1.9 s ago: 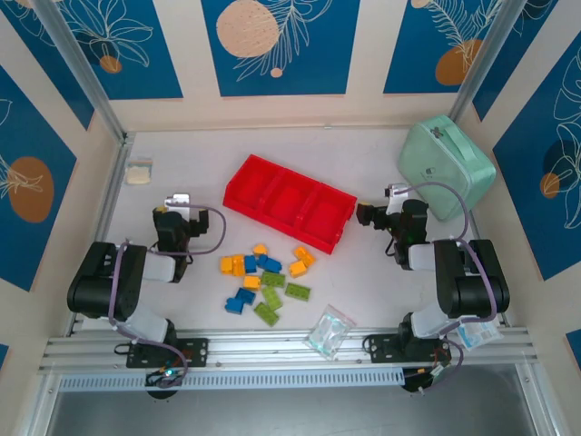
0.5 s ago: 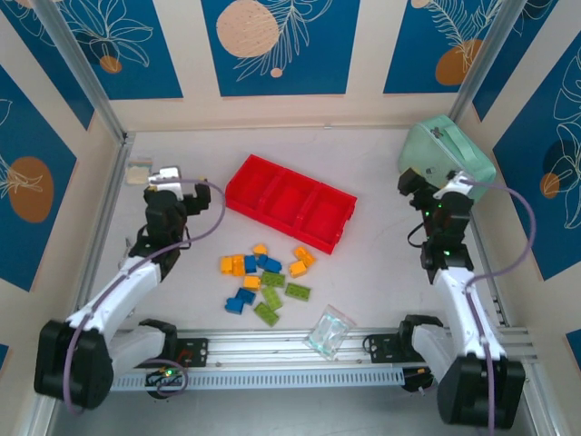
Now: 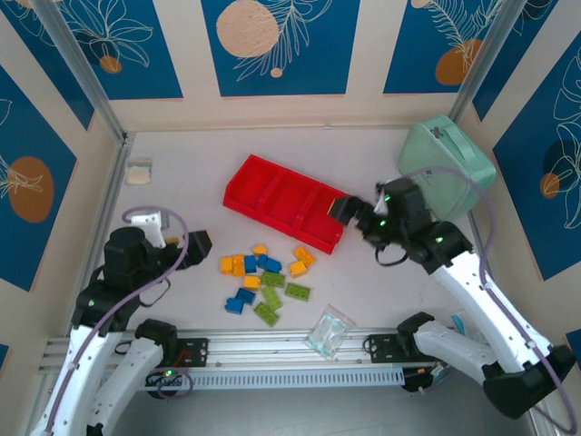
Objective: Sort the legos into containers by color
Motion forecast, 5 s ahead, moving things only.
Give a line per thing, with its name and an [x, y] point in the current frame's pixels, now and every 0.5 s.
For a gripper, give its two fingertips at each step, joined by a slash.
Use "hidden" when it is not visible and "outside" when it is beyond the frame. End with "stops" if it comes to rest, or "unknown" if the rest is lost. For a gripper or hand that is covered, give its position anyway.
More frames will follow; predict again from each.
long orange lego brick: [304, 256] [304, 256] hidden hidden [304, 256] [304, 256] [304, 256] [305, 256] [308, 255] [310, 254] [324, 217]
robot's left gripper: [180, 239]/[208, 233] [188, 255]/[216, 255] [197, 254]/[222, 256] [200, 254]/[224, 258] [200, 254]/[224, 258] [200, 254]/[224, 258] [198, 254]/[223, 257] [196, 254]/[221, 256] stops
robot's right gripper: [335, 210]/[360, 227] [306, 256]/[334, 276] [289, 247]/[315, 265] [295, 243]/[322, 259] [297, 235]/[327, 244] [297, 226]/[329, 227] [283, 255]/[309, 243] [296, 258]/[315, 248] [300, 254]/[313, 247] [305, 249]/[313, 245] [306, 213]/[314, 210]

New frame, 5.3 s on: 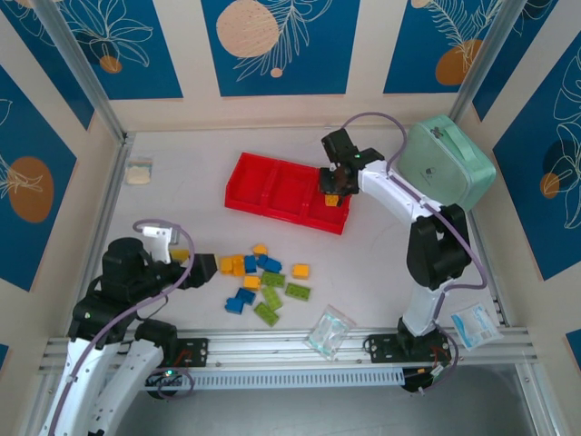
small orange lego brick: [300, 271] [300, 271] [300, 271] [300, 271] [299, 271] [306, 251] [312, 237] [318, 228] [323, 218] stops
robot's right gripper: [327, 188]/[336, 188] [319, 190]/[336, 193] [310, 195]/[340, 200] [302, 255]/[330, 261] [293, 270]/[315, 274] [300, 260]/[312, 262] [324, 182]/[335, 185] [318, 187]/[330, 190] [311, 178]/[335, 183] [294, 258]/[310, 231] [301, 297]/[308, 265]

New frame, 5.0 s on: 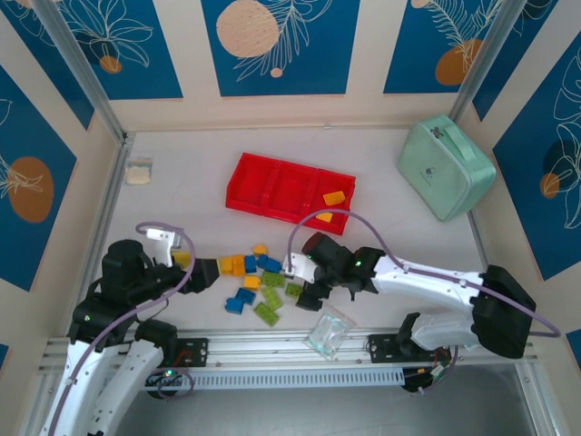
green lego brick: [298, 292] [298, 292] [297, 292] [289, 215] [291, 186] [289, 197] [286, 203] hidden [289, 203] stops
robot's right gripper: [301, 297]/[308, 265] [297, 304]/[300, 277] [298, 299]/[299, 284] [288, 218]/[293, 212] [290, 185]/[297, 186] [287, 190]/[296, 191] [277, 187]/[299, 187] [275, 248]/[288, 231] [274, 273]/[285, 256] [277, 270]/[285, 258] [274, 265]/[284, 251]

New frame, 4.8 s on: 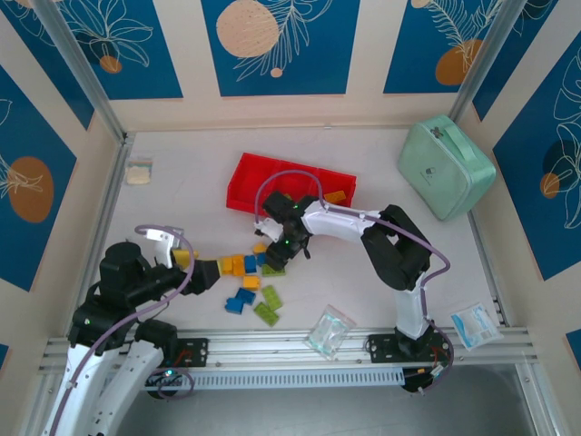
robot's right gripper: [276, 266]/[286, 253] [273, 264]/[283, 250] [278, 254]/[287, 244] [281, 251]/[292, 240] [277, 236]/[284, 231] [251, 169]/[258, 167] [247, 176]/[254, 175] [233, 166]/[255, 162] [274, 246]/[284, 214] [282, 273]/[282, 245] [281, 278]/[280, 253]

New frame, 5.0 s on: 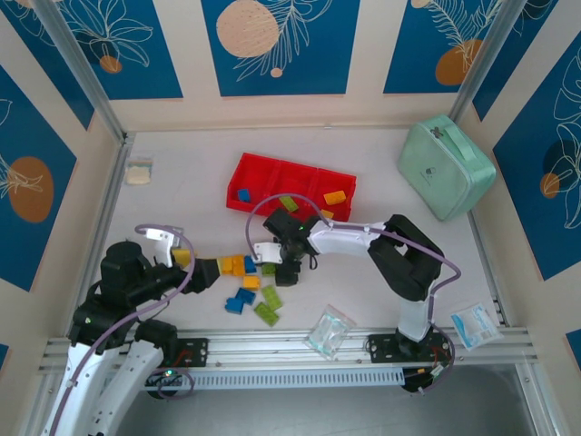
green lego brick: [273, 270] [273, 271] hidden hidden hidden hidden [299, 185] stops
blue lego brick: [245, 296] [245, 296] [245, 296] [245, 296] [245, 296] [245, 296] [245, 296] [245, 296] [236, 293] [230, 292] [230, 292]
robot's left gripper: [197, 252]/[221, 259] [197, 252]/[221, 259] [197, 252]/[221, 259] [196, 252]/[220, 260] [196, 252]/[220, 259] [191, 253]/[215, 262] [180, 263]/[206, 269] [182, 279]/[209, 281] [185, 286]/[212, 288] [189, 275]/[217, 276] [200, 260]/[225, 263]
robot's right gripper: [282, 278]/[280, 253] [280, 277]/[279, 266] [282, 250]/[284, 242] [285, 177]/[291, 173] [291, 191]/[297, 187] [281, 193]/[298, 179] [294, 217]/[320, 206] [269, 289]/[297, 279] [261, 295]/[281, 288] [272, 286]/[289, 280] [274, 286]/[288, 283]

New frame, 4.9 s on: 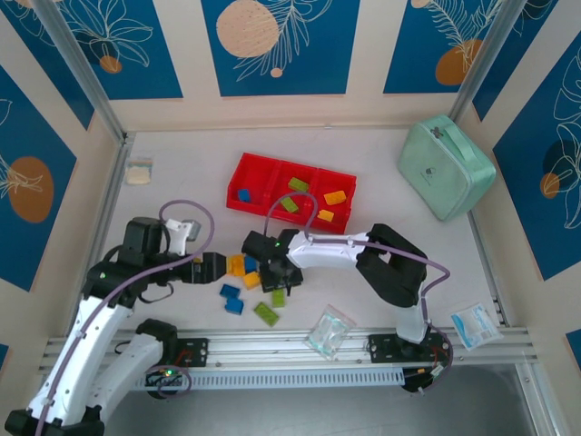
green lego brick: [278, 295] [282, 291] [276, 212] [284, 184] [289, 190] [289, 193] [289, 193] [289, 193] hidden [289, 193] [289, 193]
green lego brick: [266, 314] [266, 314] [266, 314] [266, 314] [266, 314] [266, 314] [267, 314] [267, 314] hidden [282, 186] [289, 195]
robot's left gripper: [201, 261]/[227, 263] [196, 258]/[222, 262] [195, 255]/[221, 261] [196, 255]/[222, 261] [196, 255]/[222, 261] [194, 255]/[220, 261] [189, 254]/[216, 261] [187, 256]/[214, 263] [186, 256]/[214, 263] [186, 256]/[213, 263] [180, 254]/[210, 259]
robot's right gripper: [273, 286]/[289, 282] [279, 278]/[288, 276] [268, 175]/[277, 173] [285, 175]/[292, 173] [281, 177]/[306, 173] [266, 260]/[294, 242] [260, 322]/[283, 298] [269, 318]/[279, 308] [267, 276]/[275, 271] [271, 195]/[279, 192] [273, 187]/[291, 183]

